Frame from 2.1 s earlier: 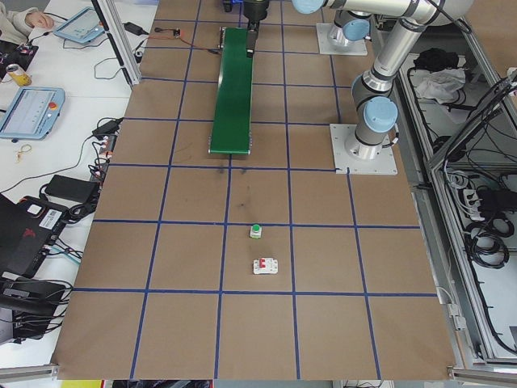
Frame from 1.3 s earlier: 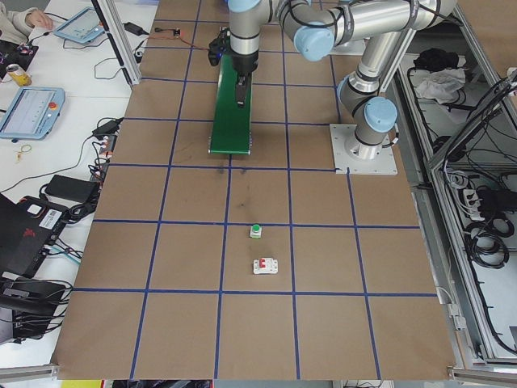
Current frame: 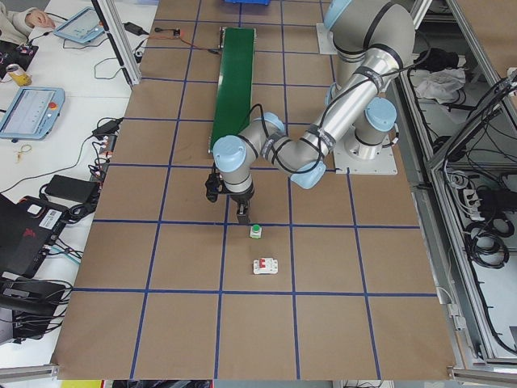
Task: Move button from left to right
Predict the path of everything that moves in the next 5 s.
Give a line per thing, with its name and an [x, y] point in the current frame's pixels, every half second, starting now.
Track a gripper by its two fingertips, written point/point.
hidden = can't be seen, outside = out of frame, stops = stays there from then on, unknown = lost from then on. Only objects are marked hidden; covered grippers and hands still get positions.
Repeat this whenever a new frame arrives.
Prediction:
green push button with white base: [255, 231] [255, 231] [255, 231] hidden hidden hidden [252, 219] [247, 183] [241, 159] [234, 140] [229, 133]
robot gripper: [243, 224]/[243, 215] [249, 232]/[249, 223] [255, 240]/[254, 231] [257, 245]/[256, 236] [255, 247]/[255, 240] [255, 244]/[255, 238] [253, 226]/[253, 220] [248, 190]/[248, 183] [242, 165]/[242, 159] [235, 144]/[235, 139] [230, 137]/[230, 132]

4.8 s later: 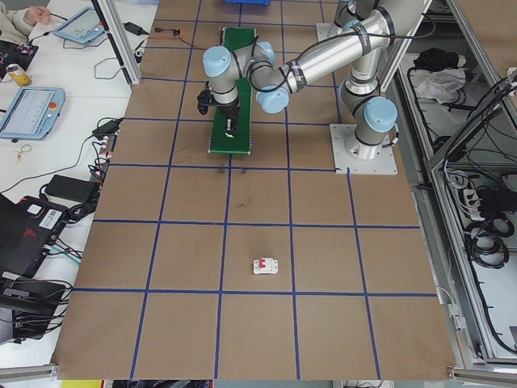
green push button with white base: [230, 131] [227, 135] [227, 137] [228, 138] [230, 131] [231, 122] [231, 112] [233, 100] [234, 90] [234, 81] [235, 73]
robot gripper: [232, 134]/[232, 129] [228, 140]/[228, 135] [228, 142]/[228, 136] [229, 144]/[229, 137] [230, 134]/[230, 127] [238, 111]/[238, 105] [245, 91]/[245, 85] stops

